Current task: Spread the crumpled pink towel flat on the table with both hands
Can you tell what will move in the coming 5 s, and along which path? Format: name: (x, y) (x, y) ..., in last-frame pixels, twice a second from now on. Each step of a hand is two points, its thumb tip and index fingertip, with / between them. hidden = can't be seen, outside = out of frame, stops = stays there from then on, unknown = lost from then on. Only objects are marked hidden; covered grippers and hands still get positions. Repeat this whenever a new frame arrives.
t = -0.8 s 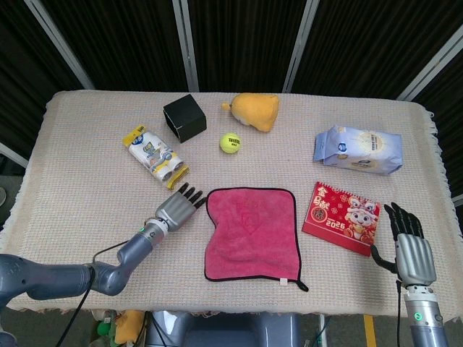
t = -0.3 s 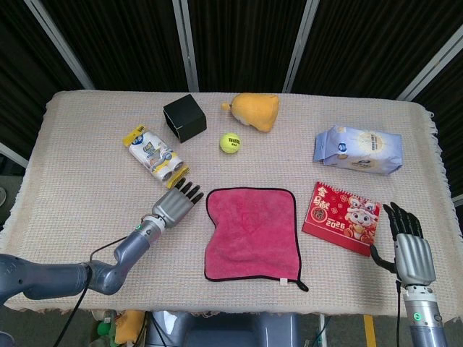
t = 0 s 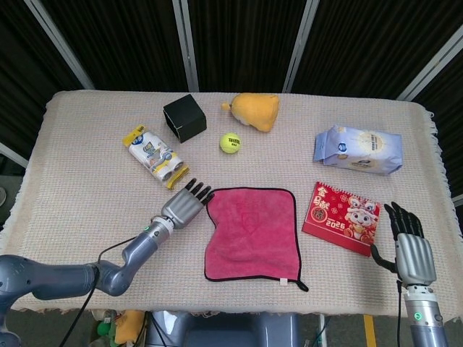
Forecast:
pink towel: (252, 233) (252, 233) (251, 233) (247, 231) (243, 229) stops
left hand: (203, 205)/(214, 194) (204, 203)/(212, 195) (202, 201)/(209, 195) (192, 200)/(201, 190) (170, 213)/(191, 185) (138, 225)/(160, 184) (113, 233)/(123, 184) (94, 246)/(98, 197) (133, 263)/(153, 230) (179, 275)/(201, 258) (201, 277)/(215, 272)
right hand: (373, 245)/(385, 205) (373, 245)/(384, 205) (372, 245)/(384, 205) (371, 245)/(383, 205) (368, 247)/(378, 206) (362, 252)/(368, 209) (357, 258)/(360, 217) (338, 268)/(334, 228) (339, 267)/(336, 227) (345, 265)/(345, 225) (347, 265)/(348, 224)

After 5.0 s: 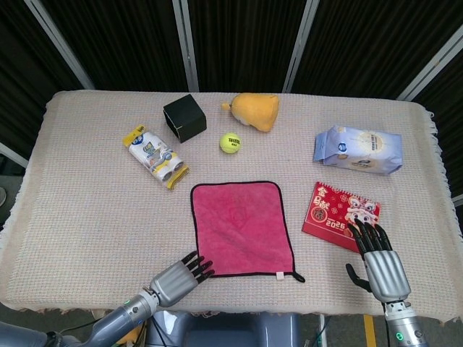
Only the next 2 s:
left hand: (201, 277)/(215, 272) (200, 278)/(209, 278) (195, 283)/(204, 284) (184, 281)/(196, 277) (156, 297)/(184, 254)

